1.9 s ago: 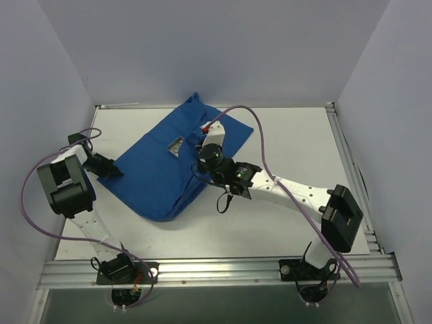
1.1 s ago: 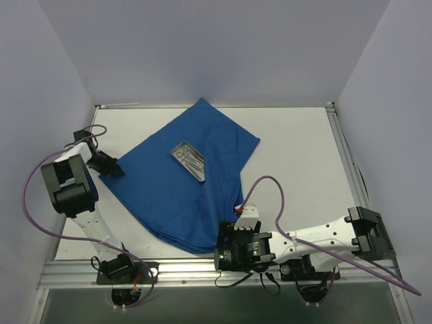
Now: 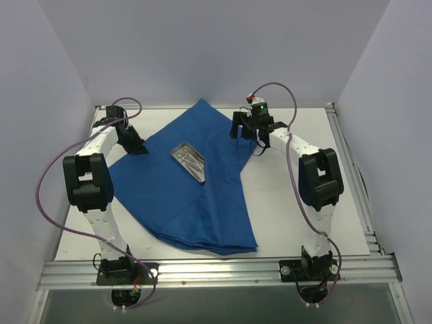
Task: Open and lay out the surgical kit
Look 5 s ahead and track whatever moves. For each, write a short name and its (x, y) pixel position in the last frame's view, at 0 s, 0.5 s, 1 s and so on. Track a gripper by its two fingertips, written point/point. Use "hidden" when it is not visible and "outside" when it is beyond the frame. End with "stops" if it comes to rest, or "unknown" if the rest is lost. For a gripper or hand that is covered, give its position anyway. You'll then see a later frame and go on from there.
blue surgical drape: (185, 180) (185, 180) (185, 180) (186, 180) (195, 183) (201, 186) (203, 187) stops
robot's left gripper: (148, 151)/(148, 151) (148, 151)/(148, 151) (149, 155)/(149, 155) (149, 156)/(149, 156) (150, 156)/(150, 156) (150, 157)/(150, 157) (151, 157)/(151, 157) (152, 158)/(152, 158) (152, 158)/(152, 158) (147, 162)/(156, 156) (153, 161)/(153, 161)
robot's right gripper: (231, 133)/(248, 134) (224, 128)/(236, 129) (227, 124)/(228, 124) (246, 120)/(246, 120) (302, 146)/(303, 146) (303, 150)/(314, 155) (271, 152)/(271, 152) (283, 172)/(283, 172) (269, 143)/(269, 143) (226, 147)/(226, 147) (222, 147)/(222, 147)

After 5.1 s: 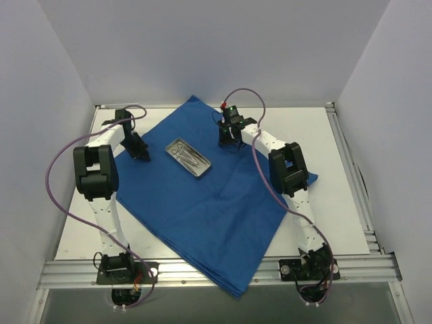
metal instrument tray: (188, 157) (180, 154) (179, 157) (178, 162) (178, 162) (178, 162) (178, 162) (178, 162) (178, 162) (175, 162) (171, 163)
steel tweezers: (191, 156) (183, 153) (181, 156) (181, 161) (181, 161) (181, 161) (181, 161) (181, 161) (181, 161) (177, 161) (174, 161)
steel surgical scissors: (185, 157) (177, 154) (175, 157) (174, 161) (174, 161) (174, 161) (174, 161) (174, 161) (174, 161) (171, 161) (168, 163)
robot's left gripper: (149, 159)/(149, 159) (139, 162)/(139, 162) (136, 166)/(136, 166) (134, 173)/(134, 173) (130, 167)/(131, 166) (144, 166)/(144, 166) (146, 171)/(146, 171) (145, 171)/(145, 171) (141, 172)/(141, 172) (136, 177)/(136, 177) (133, 183)/(133, 183)
robot's right gripper: (219, 145)/(219, 145) (208, 140)/(208, 140) (207, 142)/(207, 142) (208, 145)/(208, 145) (219, 151)/(222, 150) (223, 198)/(223, 198) (224, 207)/(224, 207) (251, 168)/(251, 168) (258, 162)/(258, 162) (256, 152)/(256, 152) (250, 143)/(250, 143)

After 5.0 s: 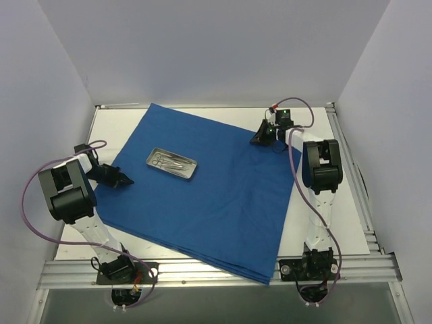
robot's left gripper: (133, 183)/(133, 183) (122, 176)/(122, 176) (139, 170)/(139, 170) (139, 171)/(139, 171) (136, 169)/(136, 169) (137, 174)/(137, 174) (132, 174)/(132, 174) (132, 176)/(132, 176) (131, 177)/(131, 177) (131, 158)/(131, 158) (136, 166)/(136, 166)
robot's right gripper: (250, 143)/(250, 143) (249, 144)/(251, 144) (212, 179)/(212, 179) (214, 203)/(214, 203) (185, 198)/(185, 198) (205, 233)/(205, 233) (209, 230)/(209, 230) (196, 238)/(196, 238) (224, 264)/(224, 264) (229, 184)/(229, 184) (239, 216)/(239, 216)

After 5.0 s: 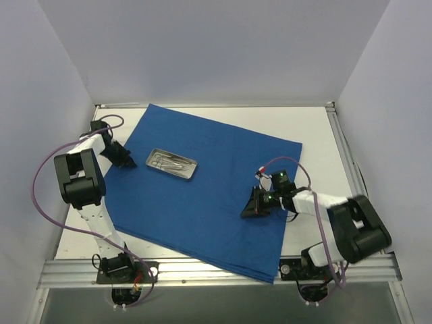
robot's left gripper: (136, 166)/(136, 166) (135, 153)/(135, 153) (139, 156)/(139, 156) (139, 156)/(139, 156) (139, 156)/(139, 156) (140, 156)/(140, 156) (129, 160)/(138, 151) (125, 158)/(138, 146) (133, 163)/(150, 151) (141, 183)/(156, 170) (157, 176)/(168, 162)
robot's right gripper: (241, 216)/(241, 216) (243, 157)/(243, 157) (255, 174)/(255, 174) (288, 165)/(288, 165) (280, 158)/(280, 158) (303, 160)/(303, 160) (253, 139)/(259, 139) (208, 140)/(220, 135) (189, 154)/(196, 148) (213, 158)/(223, 154) (225, 159)/(238, 155)

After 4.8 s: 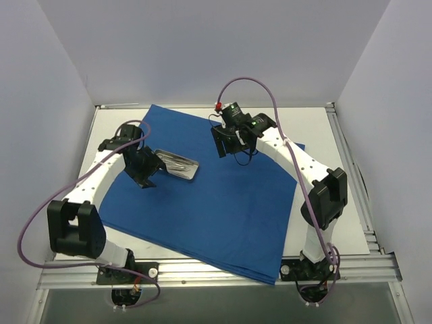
metal instrument tray: (173, 165) (173, 165) (173, 165) (173, 165) (175, 163) (165, 168) (153, 177) (140, 198) (139, 204) stops
steel tweezers: (175, 163) (175, 163) (175, 163) (175, 163) (177, 162) (167, 168) (156, 178) (144, 202) (144, 208) stops
steel surgical scissors: (169, 165) (169, 165) (169, 165) (169, 165) (171, 164) (162, 169) (151, 178) (138, 201) (138, 208) stops
robot's left gripper: (155, 185)/(167, 172) (162, 177)/(171, 165) (168, 177)/(174, 169) (170, 174)/(172, 171) (170, 174)/(171, 173) (166, 170)/(166, 170) (145, 192)/(145, 192) (135, 211)/(135, 211) (135, 216)/(135, 216) (130, 218)/(136, 206) (136, 202)/(143, 194)
robot's right gripper: (221, 154)/(234, 150) (233, 159)/(246, 156) (247, 156)/(260, 155) (246, 157)/(259, 155) (246, 157)/(259, 155) (245, 158)/(259, 156) (243, 159)/(256, 157) (238, 163)/(251, 160) stops

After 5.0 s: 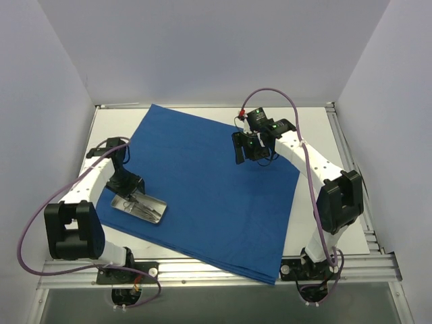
steel tweezers: (144, 207) (144, 207) (144, 206) (144, 206) (143, 205) (142, 207) (142, 207) (142, 207) (142, 207) (143, 206) (150, 195)
robot's left gripper: (137, 203)/(144, 194) (147, 214)/(153, 206) (150, 213)/(154, 208) (149, 204)/(149, 203) (141, 201)/(141, 201) (143, 212)/(143, 212) (141, 213)/(146, 206) (141, 210)/(145, 205) (143, 209)/(145, 206) (143, 208)/(145, 205) (139, 199)/(141, 197)
robot's right gripper: (238, 162)/(250, 159) (239, 161)/(252, 159) (239, 161)/(252, 159) (239, 161)/(252, 159) (232, 162)/(245, 160) (227, 165)/(241, 162) (228, 165)/(241, 162) (230, 165)/(243, 162) (231, 164)/(244, 161) stops

